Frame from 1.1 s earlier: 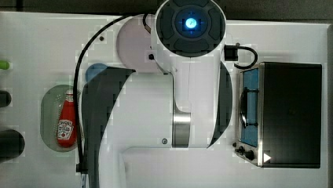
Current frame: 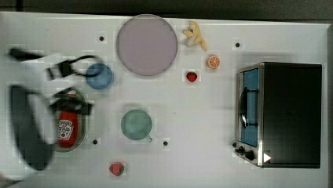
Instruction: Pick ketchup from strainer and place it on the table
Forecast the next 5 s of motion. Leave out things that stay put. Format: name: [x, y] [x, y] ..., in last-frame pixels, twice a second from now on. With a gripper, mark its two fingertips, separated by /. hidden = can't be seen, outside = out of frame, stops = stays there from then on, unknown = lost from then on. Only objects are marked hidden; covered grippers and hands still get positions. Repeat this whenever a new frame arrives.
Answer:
red ketchup bottle: [68, 120] [68, 120] [68, 120] [68, 120] [68, 120] [70, 117] [68, 114] [47, 92] [85, 64] [148, 48] hidden
gripper: [83, 108]/[50, 99] [39, 140]/[8, 141] [55, 137]/[28, 137] [69, 138]/[45, 137] [76, 138]/[54, 135] [76, 134]/[60, 132] [73, 134]/[57, 132] [45, 118]/[24, 114] [85, 87]/[65, 82] [178, 74]/[161, 65] [221, 101]/[205, 92]

